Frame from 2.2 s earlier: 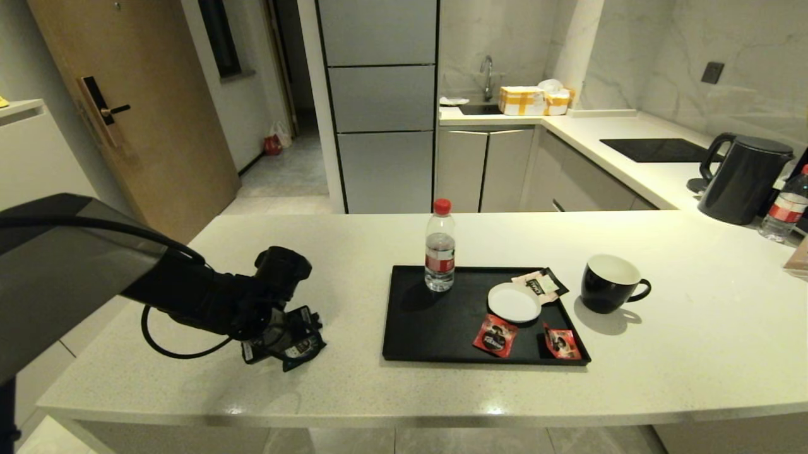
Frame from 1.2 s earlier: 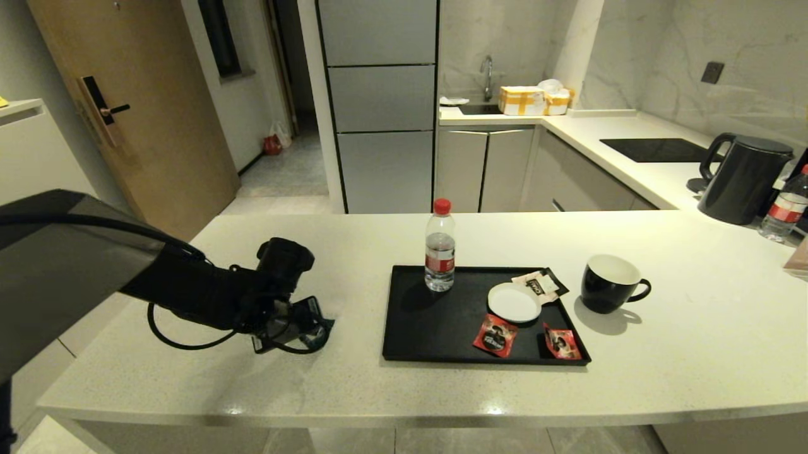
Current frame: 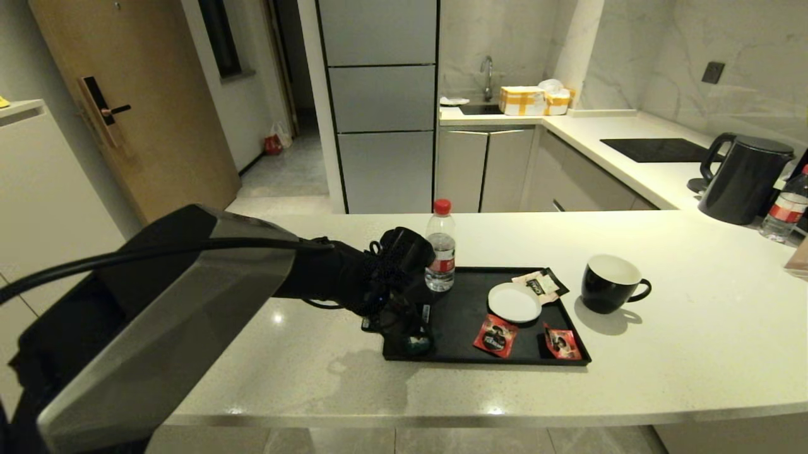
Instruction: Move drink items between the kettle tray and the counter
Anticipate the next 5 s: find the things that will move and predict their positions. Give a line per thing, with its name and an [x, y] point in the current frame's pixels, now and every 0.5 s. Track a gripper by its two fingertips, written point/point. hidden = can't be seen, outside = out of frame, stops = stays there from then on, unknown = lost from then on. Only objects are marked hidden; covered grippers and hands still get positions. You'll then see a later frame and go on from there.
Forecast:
robot's left gripper: [414, 322]/[416, 322] [411, 316]/[418, 317] [395, 308]/[431, 310] [352, 287]/[401, 282] [181, 292]/[184, 291] outside outside outside outside stops

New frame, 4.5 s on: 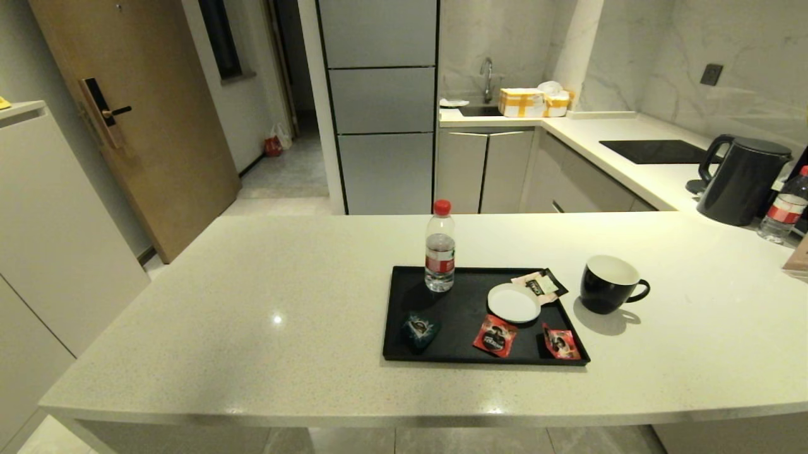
robot's right gripper: outside outside outside [771, 389]/[773, 389] [631, 328]/[633, 328] [602, 316]/[628, 320] [591, 306]/[638, 314] [584, 294]/[637, 305] [581, 282]/[635, 294] [576, 277]/[629, 288] [575, 276]/[628, 287]

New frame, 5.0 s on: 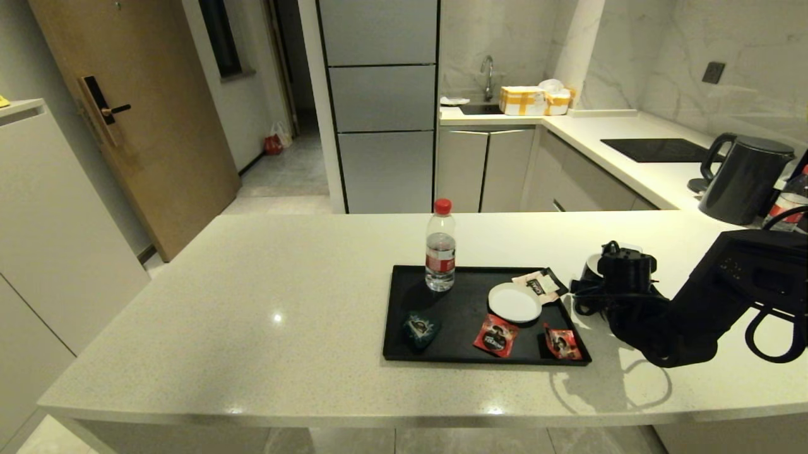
black mug with white interior: [610, 282] [611, 278] [594, 276] [547, 279] [529, 280] [524, 285] stops
robot's right gripper: [575, 276]/[628, 287] [580, 279]/[624, 288] [570, 271]/[617, 278] [518, 281]/[563, 282] [499, 279]/[542, 279] [497, 286]/[540, 285] [497, 288]/[541, 287] [495, 288]/[544, 287] [495, 293]/[547, 292] [498, 298]/[552, 296] [502, 307]/[558, 303]

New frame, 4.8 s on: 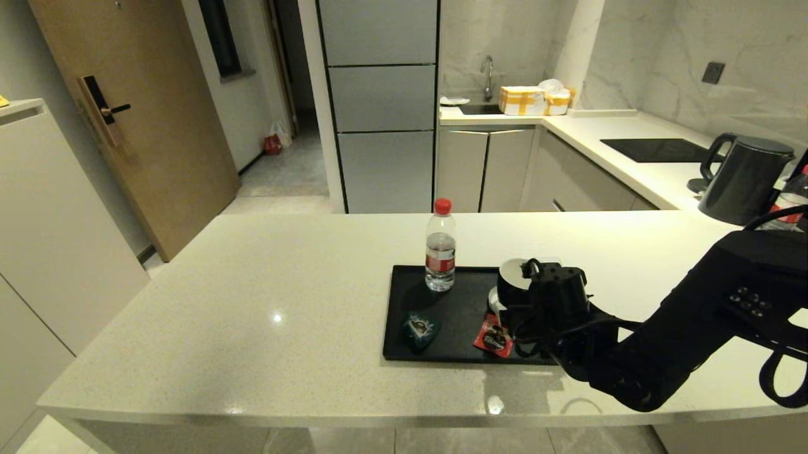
robot's right gripper: [500, 303]/[555, 300] [509, 305]/[567, 301] [555, 278]/[602, 280] [706, 242]/[708, 242] outside outside outside outside outside stops

